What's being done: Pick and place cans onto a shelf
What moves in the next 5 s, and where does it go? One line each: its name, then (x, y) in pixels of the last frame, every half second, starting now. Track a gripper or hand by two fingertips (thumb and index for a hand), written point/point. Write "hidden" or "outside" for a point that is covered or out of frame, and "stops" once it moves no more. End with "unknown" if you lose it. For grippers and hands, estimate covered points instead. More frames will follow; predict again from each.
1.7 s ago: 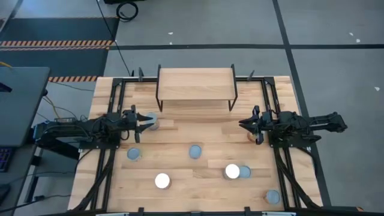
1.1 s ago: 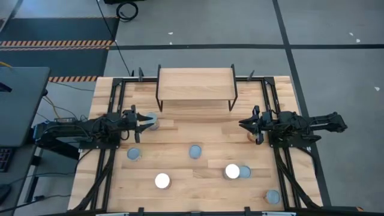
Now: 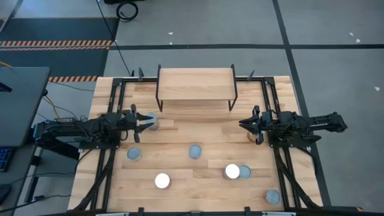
yellow-green label can: (152, 121) (152, 121) (152, 121) (152, 121) (153, 122) (157, 122) (164, 115) (169, 95) (171, 71) stops
hand on the left: outside outside outside outside outside outside outside outside (146, 213)/(146, 200) (145, 209)/(151, 191) (144, 207)/(149, 188)
robot's left gripper: (154, 118)/(154, 123) (153, 117)/(153, 119) (138, 116)/(141, 125) (141, 111)/(142, 125) (152, 113)/(150, 126) (161, 119)/(160, 132) (161, 120)/(162, 132) (170, 74)/(171, 88) (171, 67)/(169, 79) (172, 65)/(172, 77) (171, 62)/(172, 76)
robot's right gripper: (239, 124)/(239, 122) (239, 123)/(239, 121) (239, 123)/(239, 121) (239, 124)/(239, 121) (239, 123)/(239, 121) (239, 124)/(239, 121) (239, 124)/(239, 121) (251, 108)/(250, 105) (252, 99)/(252, 98) stops

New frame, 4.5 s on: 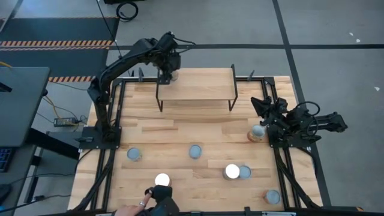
robot's left gripper: (172, 65)/(172, 77) (171, 62)/(172, 76) (172, 62)/(174, 75) (168, 62)/(172, 74) (169, 62)/(173, 74) (170, 61)/(174, 74) (171, 57)/(176, 70) (161, 76)/(168, 83) (162, 79)/(170, 82) (165, 73)/(172, 75) (174, 81)/(181, 85)

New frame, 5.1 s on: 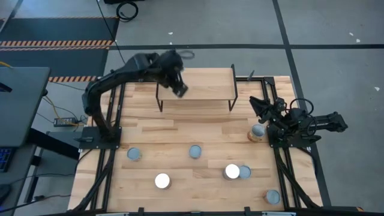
pale label can: (231, 172) (231, 172) (230, 172) (230, 172) (230, 172) (221, 150) (208, 123) (196, 95) (187, 86) (185, 87) (180, 86)
robot's left gripper: (179, 87)/(184, 92) (176, 107)/(179, 116) (146, 117)/(150, 126) (150, 138)/(153, 152) (156, 139)/(159, 152) (157, 135)/(160, 148) (154, 128)/(157, 141) (151, 114)/(156, 127) (154, 91)/(161, 102) (150, 80)/(158, 90) (150, 80)/(158, 90)
robot's right gripper: (249, 99)/(250, 97) (234, 129)/(235, 123) (230, 172)/(229, 160) (233, 181)/(230, 163) (234, 179)/(231, 162) (232, 177)/(231, 162) (208, 147)/(214, 137) (197, 97)/(205, 89) (189, 90)/(194, 80) (186, 91)/(190, 80) (179, 89)/(184, 76)

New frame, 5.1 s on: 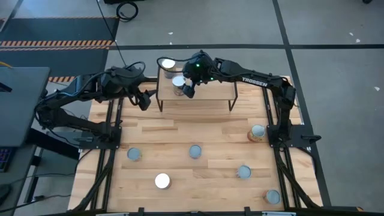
pale label can: (179, 86) (179, 86) (169, 85) (166, 81) (166, 81) (169, 82) stops
robot's left gripper: (150, 79)/(157, 90) (149, 74)/(157, 85) (153, 77)/(160, 88) (150, 64)/(159, 73) (141, 62)/(151, 70) (156, 67)/(162, 77) (155, 62)/(162, 72) (152, 68)/(159, 77) (152, 69)/(160, 78) (163, 71)/(170, 80) (180, 106)/(183, 117)
robot's right gripper: (178, 87)/(184, 75) (188, 83)/(193, 70) (176, 83)/(182, 70) (187, 83)/(191, 70) (213, 86)/(216, 72) (214, 84)/(219, 70) (197, 75)/(203, 62) (178, 75)/(186, 64) (175, 80)/(181, 68) (188, 81)/(195, 68) (219, 119)/(221, 104)

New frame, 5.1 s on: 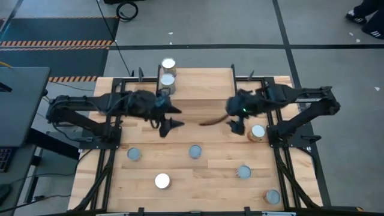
orange-red label can: (256, 134) (255, 134) (254, 135) (253, 136) (233, 125) (222, 83) (224, 70) (222, 68) stops
robot's left gripper: (182, 112)/(185, 123) (180, 122)/(181, 135) (180, 123)/(180, 136) (174, 124)/(174, 137) (168, 116)/(169, 130) (168, 114)/(170, 127) (168, 101)/(172, 114) (161, 91)/(165, 104) (160, 92)/(164, 105) (159, 92)/(163, 104) (156, 87)/(160, 98)
robot's right gripper: (226, 124)/(229, 109) (245, 136)/(255, 127) (248, 133)/(262, 127) (246, 138)/(258, 133) (227, 125)/(239, 120) (217, 83)/(229, 79) (219, 70)/(231, 67) (217, 68)/(229, 65) (217, 68)/(230, 65) (219, 91)/(230, 82) (216, 121)/(227, 109)

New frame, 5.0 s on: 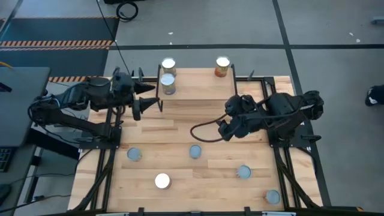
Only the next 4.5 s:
robot's left gripper: (156, 87)/(160, 98) (156, 85)/(158, 96) (164, 88)/(168, 96) (163, 85)/(168, 94) (163, 85)/(168, 95) (162, 85)/(168, 95) (164, 96)/(167, 107) (163, 104)/(165, 118) stops
robot's right gripper: (216, 121)/(227, 109) (223, 67)/(233, 61) (224, 61)/(224, 61) (220, 61)/(220, 61) (224, 62)/(224, 62) (224, 59)/(224, 59) (216, 71)/(216, 71) (219, 134)/(219, 133) (252, 173)/(249, 159) (267, 198)/(264, 177)

